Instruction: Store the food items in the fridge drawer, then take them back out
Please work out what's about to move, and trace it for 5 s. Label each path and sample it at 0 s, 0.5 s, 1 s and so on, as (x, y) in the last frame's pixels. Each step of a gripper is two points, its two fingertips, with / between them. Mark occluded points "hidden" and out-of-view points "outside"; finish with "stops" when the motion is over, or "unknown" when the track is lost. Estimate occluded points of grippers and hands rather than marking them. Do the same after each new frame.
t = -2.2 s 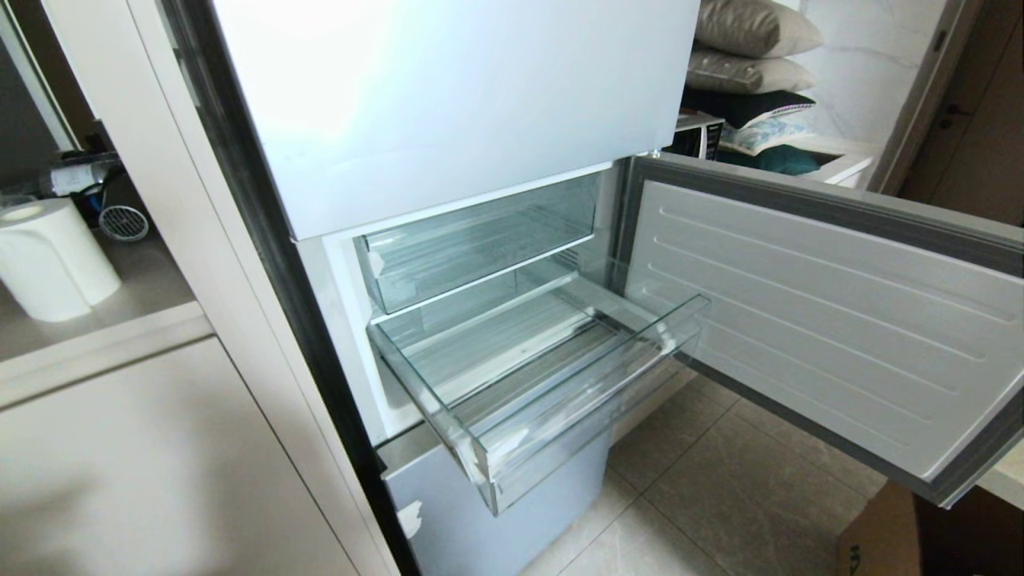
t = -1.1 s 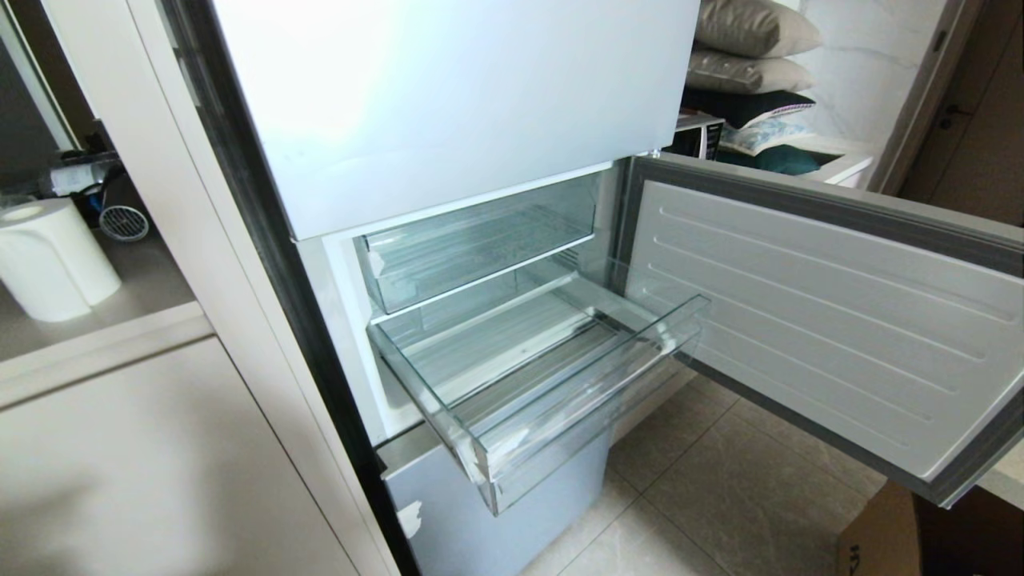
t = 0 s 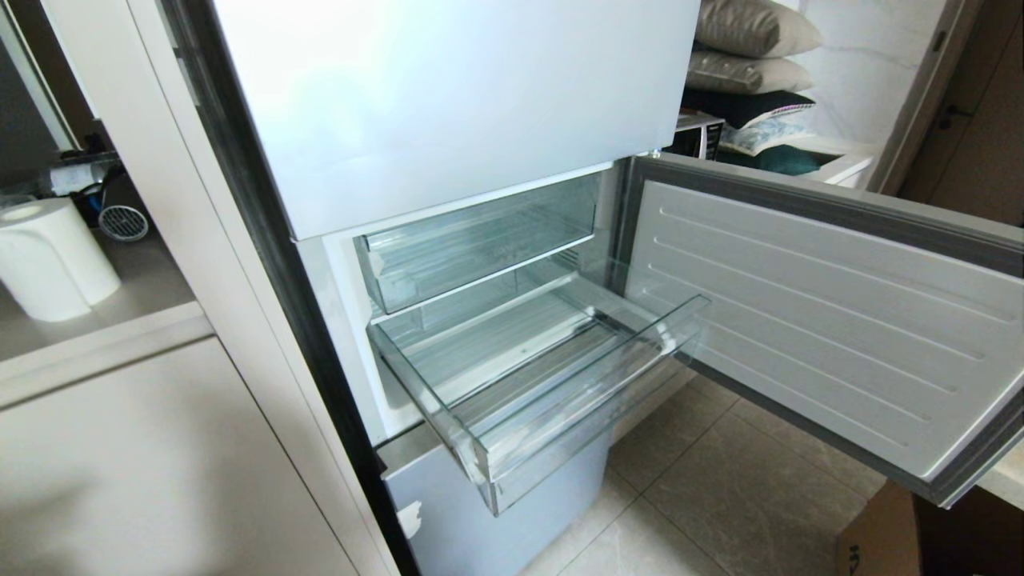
red apple: hidden (907, 455) (773, 362) (698, 294) (652, 266) (627, 269) (608, 280) (599, 284) (591, 292) (584, 323) (588, 324)
right gripper: outside (866, 433)/(903, 442) (738, 347)/(776, 347) (669, 284)/(704, 284) (625, 256)/(660, 256) (601, 261)/(637, 259) (582, 274)/(618, 269) (573, 278)/(609, 272) (567, 284)/(603, 275) (563, 291)/(611, 272) (609, 276)/(666, 262)

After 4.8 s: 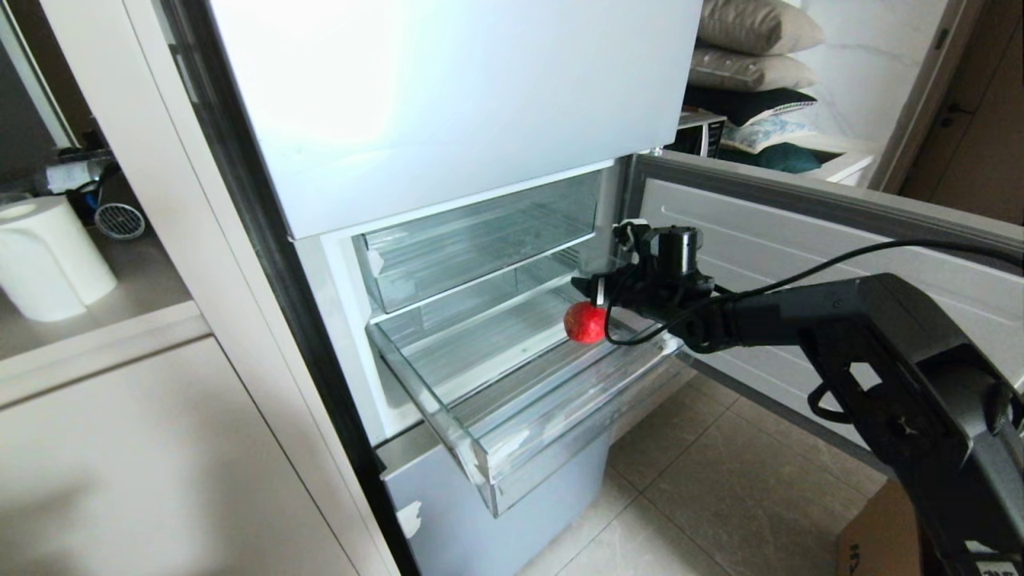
right gripper: (571, 280)/(618, 261) (666, 271)/(739, 263) (749, 262)/(845, 266) outside outside outside outside outside outside outside outside

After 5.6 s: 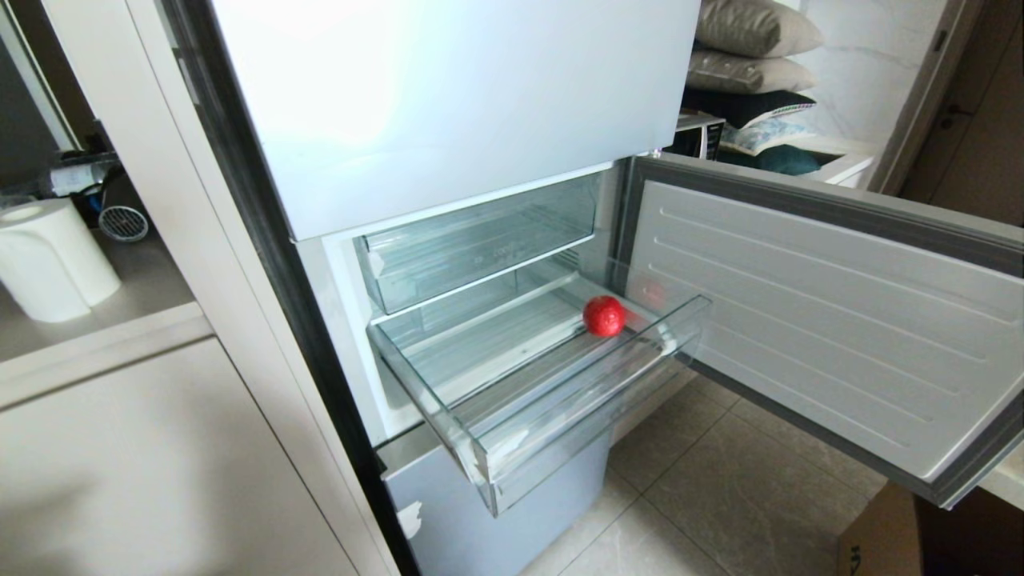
small orange pumpkin: hidden hidden hidden hidden hidden hidden (776, 213) (680, 253) (584, 293) (534, 318) (536, 332)
right gripper: outside outside outside outside outside outside (724, 213)/(792, 207) (637, 254)/(696, 243) (549, 295)/(600, 280) (505, 322)/(550, 304) (506, 326)/(552, 308)

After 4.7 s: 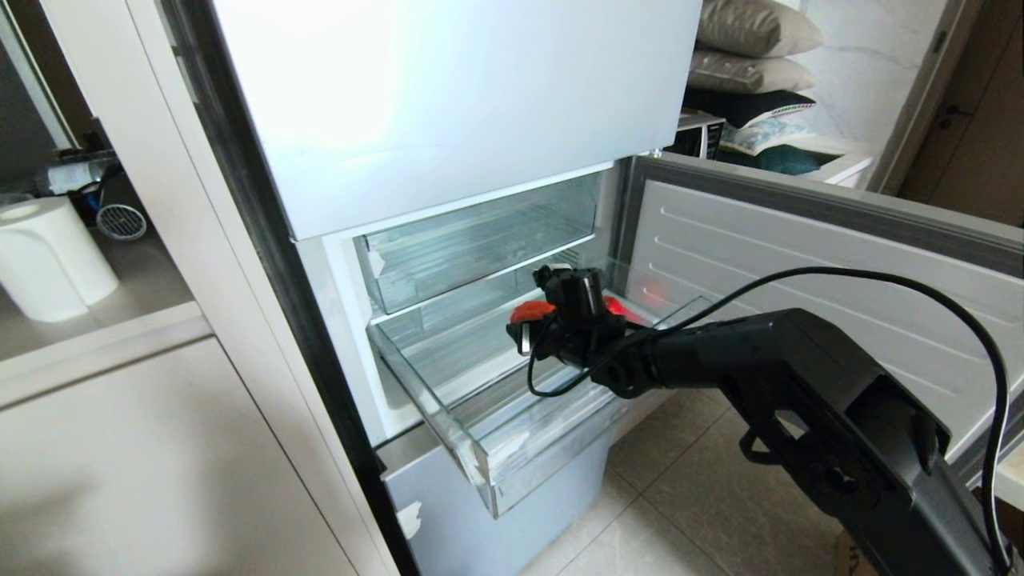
red apple: (603, 317) (603, 317) (603, 317) (603, 317) (603, 317) (603, 317) (589, 308) (560, 290) (533, 273) (522, 266) (522, 266)
small orange pumpkin: (536, 323) (536, 340) (536, 350) (536, 355) (536, 355) (536, 355) (522, 343) (493, 320) (468, 301) (458, 293) (458, 293)
clear plastic fridge drawer: (538, 368) (538, 368) (538, 368) (538, 368) (538, 368) (538, 368) (524, 356) (496, 333) (475, 315) (467, 307) (467, 307)
right gripper: (507, 326)/(550, 309) (505, 326)/(554, 307) (518, 305)/(571, 286) (551, 285)/(608, 267) (606, 349)/(671, 327) (625, 430)/(689, 400) (585, 410)/(641, 384) (554, 368)/(604, 347) (557, 369)/(609, 348) (584, 375)/(645, 355) (767, 371)/(840, 380)

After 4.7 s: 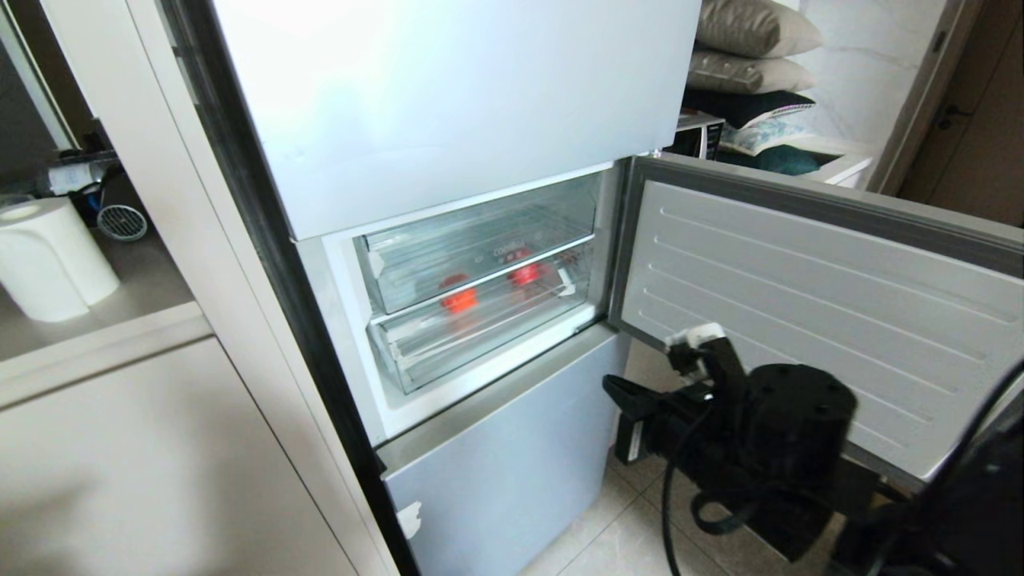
fridge door with grey seal: (819, 314) (819, 314) (819, 314) (819, 314) (819, 314) (819, 314) (819, 314) (819, 314) (818, 319) (815, 326) (813, 333)
right gripper: (605, 379)/(672, 360) (909, 364)/(987, 397) outside outside outside outside outside outside outside outside outside

